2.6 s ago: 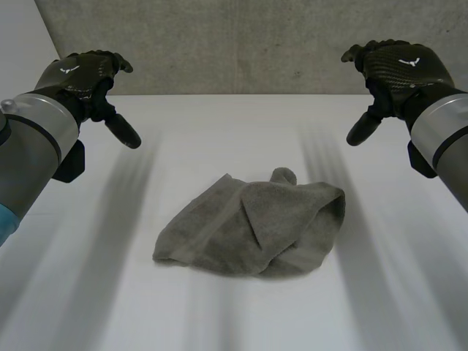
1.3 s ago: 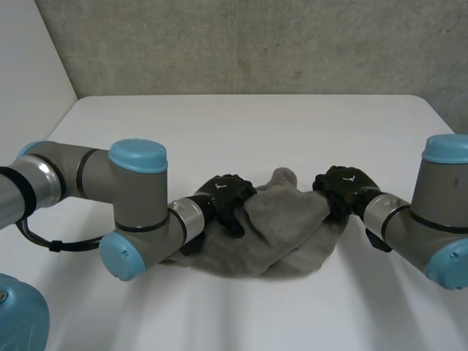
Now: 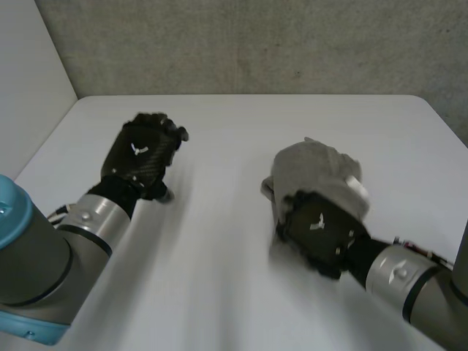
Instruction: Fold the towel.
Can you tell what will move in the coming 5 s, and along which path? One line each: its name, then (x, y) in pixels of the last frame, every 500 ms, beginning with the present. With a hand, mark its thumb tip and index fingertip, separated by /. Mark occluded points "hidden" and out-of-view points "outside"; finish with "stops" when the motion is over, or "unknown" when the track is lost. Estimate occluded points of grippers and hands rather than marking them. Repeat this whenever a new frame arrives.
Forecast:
gray towel: (316, 195) (326, 223) (331, 234) (331, 233) (331, 231) (331, 232) (331, 232) (295, 197) (246, 164) (234, 218) (231, 217)
left robot hand: (168, 197)/(186, 137) (219, 215)/(245, 156) (262, 235)/(296, 182) (279, 241)/(313, 198) (275, 228)/(304, 190) (255, 200)/(284, 153) (279, 243)/(309, 213) (275, 180)/(301, 150) (261, 102)/(282, 67) (255, 185)/(281, 123) (193, 202)/(218, 131)
right robot hand: (304, 257)/(279, 231) (368, 234)/(343, 178) (394, 236)/(368, 170) (392, 244)/(368, 180) (390, 246)/(364, 183) (385, 249)/(356, 186) (385, 249)/(357, 186) (384, 251)/(356, 188) (383, 254)/(354, 190) (377, 252)/(351, 186) (335, 250)/(322, 180)

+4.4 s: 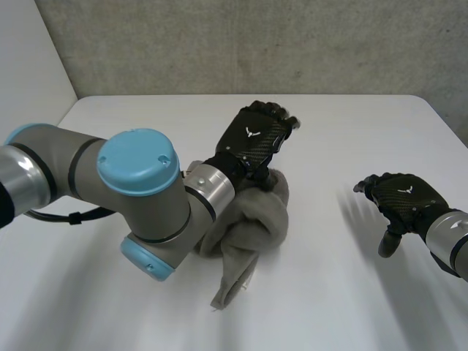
gray towel: (234, 218) (232, 217) (230, 218) (230, 218) (226, 217) (207, 215) (193, 213) (199, 212) (200, 219) (221, 157) (232, 161)
left robot hand: (271, 184)/(297, 125) (191, 188)/(217, 115) (189, 240)/(208, 183) (147, 226)/(158, 191) (146, 204)/(153, 188) (129, 176)/(135, 164) (116, 156)/(120, 146) (117, 162)/(123, 153) (133, 184)/(139, 173) (135, 119)/(141, 99) (139, 175)/(155, 128)
right robot hand: (384, 254)/(355, 189) (347, 243)/(333, 173) (300, 271)/(287, 203) (301, 275)/(291, 211) (293, 273)/(290, 217) (275, 262)/(272, 226) (263, 248)/(260, 230) (274, 223)/(269, 212) (270, 230)/(263, 221) (284, 164)/(272, 148) (311, 183)/(284, 137)

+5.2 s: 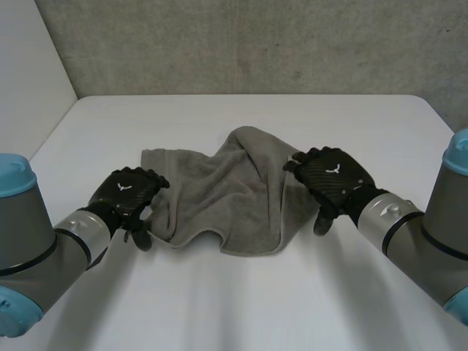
gray towel: (230, 193) (228, 196) (227, 197) (241, 206) (250, 211) (251, 209) (253, 206) (254, 203) (258, 198) (251, 192) (241, 186)
left robot hand: (146, 246)/(167, 185) (148, 262)/(174, 200) (150, 270)/(177, 207) (153, 273)/(180, 210) (164, 283)/(194, 217) (173, 290)/(204, 224) (176, 294)/(206, 231) (203, 267)/(220, 235) (178, 246)/(187, 224) (161, 233)/(169, 211) (149, 223)/(158, 199)
right robot hand: (320, 231)/(285, 168) (313, 200)/(287, 161) (310, 190)/(290, 169) (349, 200)/(331, 181) (375, 219)/(345, 187) (374, 212)/(345, 183) (372, 186)/(359, 173) (369, 182)/(360, 171) (381, 193)/(370, 180) (376, 194)/(364, 180) (367, 192)/(354, 177)

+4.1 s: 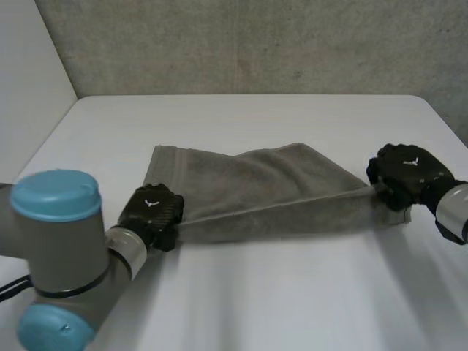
gray towel: (260, 197) (249, 191) (239, 185) (232, 181) (238, 184) (243, 186) (256, 184) (257, 179) (255, 155) (255, 156) (261, 190)
left robot hand: (170, 242)/(178, 221) (158, 231)/(167, 209) (146, 221)/(156, 196) (136, 216)/(146, 190) (130, 234)/(142, 210) (126, 244)/(140, 222) (85, 169)/(92, 155) (85, 150)/(94, 136) (84, 130)/(92, 116) (74, 118)/(82, 105) (89, 143)/(97, 130)
right robot hand: (384, 195)/(373, 183) (374, 193)/(362, 179) (365, 192)/(352, 176) (361, 190)/(347, 174) (380, 189)/(369, 175) (398, 188)/(388, 177) (420, 176)/(402, 161) (401, 145)/(383, 128) (397, 124)/(382, 106) (400, 129)/(386, 113) (387, 155)/(374, 144)

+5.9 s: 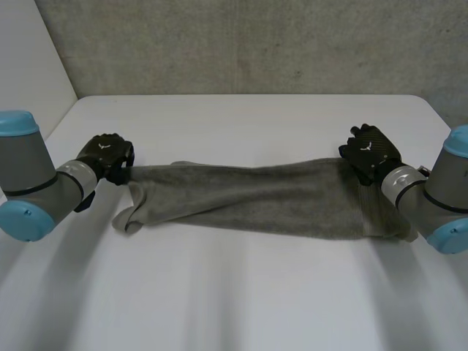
gray towel: (268, 199) (267, 196) (268, 196) (269, 198) (265, 198) (258, 198) (258, 197) (258, 198) (260, 199) (264, 202) (268, 205)
left robot hand: (125, 178)/(129, 165) (122, 174)/(131, 140) (121, 178)/(133, 122) (130, 197)/(144, 137) (138, 217)/(147, 160) (115, 210)/(113, 156) (114, 208)/(112, 153) (139, 228)/(140, 172) (139, 227)/(138, 176) (150, 233)/(161, 178) (162, 239)/(185, 179)
right robot hand: (358, 173)/(344, 156) (366, 165)/(346, 128) (384, 184)/(357, 128) (394, 231)/(364, 178) (394, 234)/(370, 193) (398, 228)/(376, 195) (404, 223)/(381, 189) (403, 224)/(380, 190) (403, 226)/(379, 187) (402, 226)/(378, 180) (402, 227)/(378, 173)

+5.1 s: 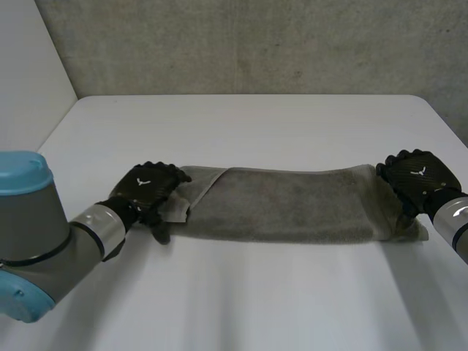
gray towel: (269, 205) (271, 205) (272, 203) (263, 168) (257, 35) (244, 160) (241, 183) (240, 185) (239, 187) (241, 188) (244, 188)
left robot hand: (165, 240)/(189, 180) (154, 206)/(164, 187) (137, 200)/(145, 182) (78, 146)/(82, 110) outside (109, 144)/(119, 132) (135, 204)/(142, 145) (127, 223)/(145, 163) (119, 242)/(148, 181) (121, 251)/(144, 201) (124, 257)/(138, 219)
right robot hand: (401, 227)/(378, 171) (378, 186)/(361, 144) (381, 171)/(365, 154) (430, 131)/(420, 118) outside (378, 158)/(366, 145) (385, 189)/(376, 178) (383, 193)/(374, 182) (382, 197)/(372, 186) (387, 194)/(378, 182) (392, 190)/(385, 178)

